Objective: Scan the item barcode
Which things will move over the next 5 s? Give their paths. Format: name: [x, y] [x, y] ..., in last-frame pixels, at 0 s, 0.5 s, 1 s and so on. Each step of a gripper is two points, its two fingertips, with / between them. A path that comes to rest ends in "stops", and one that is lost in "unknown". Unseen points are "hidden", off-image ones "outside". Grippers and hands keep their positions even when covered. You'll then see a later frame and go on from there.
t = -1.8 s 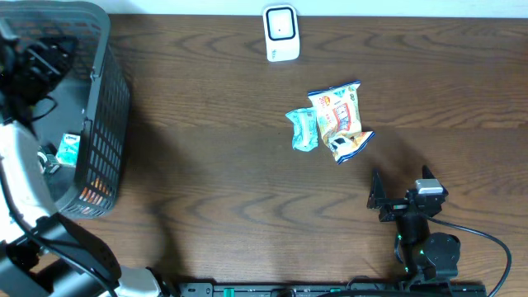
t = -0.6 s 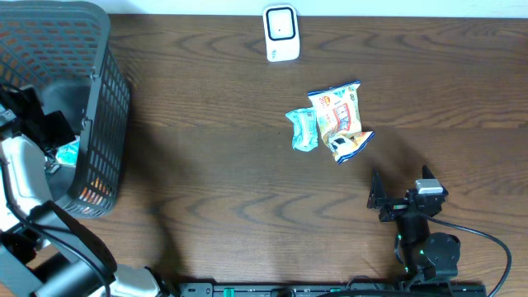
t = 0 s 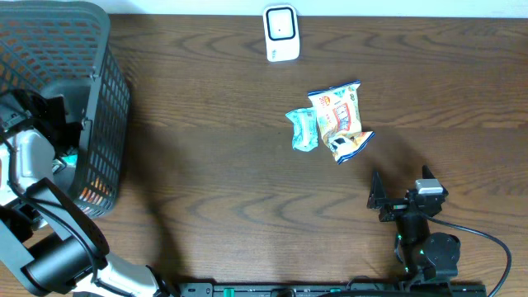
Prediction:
small teal tissue pack: [68, 149] hidden hidden hidden [43, 42] [164, 46] [249, 102] [273, 122] [286, 134] stops
robot's left gripper: [65, 144]/[84, 140] [66, 150]/[85, 147] [73, 149]/[75, 149] [38, 99]/[39, 98] [25, 26]/[27, 25] [183, 60]/[185, 60] [256, 105]/[257, 105] [277, 122]/[289, 124] [266, 98]/[287, 101] [118, 30]/[152, 23] outside/[20, 64]

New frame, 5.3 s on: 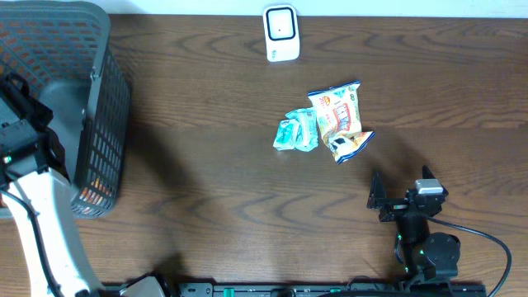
small orange tissue pack: [93, 191] [93, 191] [93, 191] [95, 192] [100, 192] [101, 192] [101, 192] [101, 192] [101, 192] [85, 172] [53, 115]
robot's left gripper: outside/[15, 105] [7, 157]/[35, 138] [40, 163]/[67, 147] [59, 173]/[84, 155] [74, 188]/[105, 160] [74, 198]/[99, 165] [77, 202]/[96, 165] [85, 205]/[97, 166] [94, 202]/[99, 188] [88, 183]/[89, 180] [4, 106]/[4, 104]

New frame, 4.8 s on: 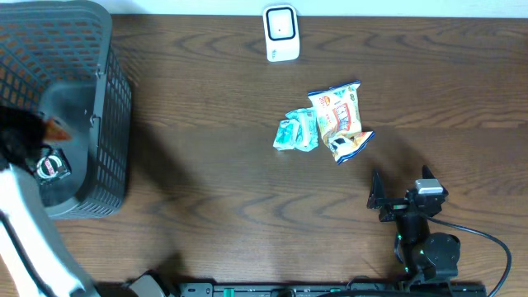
small orange tissue pack: [54, 130] [50, 86] [181, 101] [268, 125] [274, 162] [275, 169] stops
robot's left gripper: [33, 126]/[33, 124] [24, 70]/[25, 68] [195, 66]/[197, 66] [272, 104]/[275, 104] [267, 115]/[282, 116] [246, 107]/[272, 109] [157, 72]/[199, 64] [44, 95]/[88, 67] [17, 111]/[66, 90] [18, 134]/[64, 118] [22, 155]/[64, 137]

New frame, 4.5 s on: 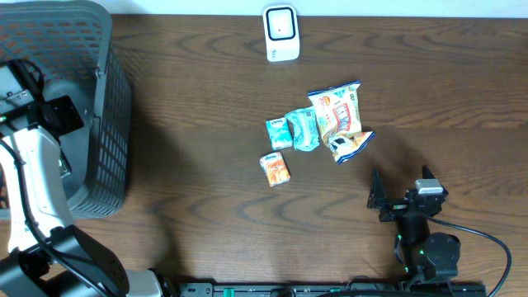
dark square packet with white ring: [52, 167] [52, 167] [52, 167] [52, 167] [52, 167] [53, 167] [54, 167] hidden hidden [49, 45] [194, 62]
robot's left gripper: [18, 134]/[64, 118] [22, 155]/[64, 137] [30, 167]/[70, 148] [27, 178]/[66, 157] [32, 178]/[70, 158] [41, 174]/[76, 154] [53, 167]/[77, 152] [57, 165]/[77, 152] [42, 123]/[60, 108] [50, 47]/[66, 34] [190, 79]/[211, 74]

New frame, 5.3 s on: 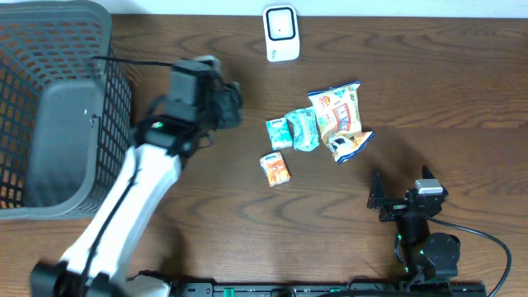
dark square packet with white ring: [232, 96] [244, 130] stops
grey plastic basket: [63, 110] [63, 110] [63, 110] [63, 110] [63, 110] [63, 110] [63, 110] [55, 113] [53, 114] [48, 113] [41, 112]
robot's left gripper: [216, 104]/[239, 102] [228, 125]/[249, 124] [237, 131]/[268, 130] [220, 107]/[255, 107] [175, 123]/[221, 123] [136, 137]/[181, 124] [119, 143]/[162, 131] [94, 148]/[137, 131] [121, 107]/[163, 97] [101, 97]/[142, 86] [92, 97]/[133, 85]

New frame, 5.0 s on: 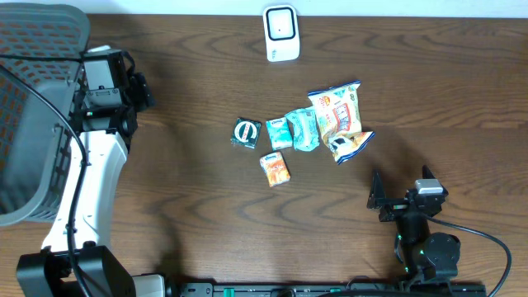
robot's left gripper: [92, 97]/[133, 85] [112, 77]/[156, 69] [107, 85]/[151, 77] [88, 95]/[132, 84] [95, 92]/[140, 82] [119, 133]/[165, 127] [85, 144]/[134, 134] [70, 151]/[119, 138] [65, 152]/[115, 138] [61, 156]/[109, 139] [106, 145]/[153, 135]

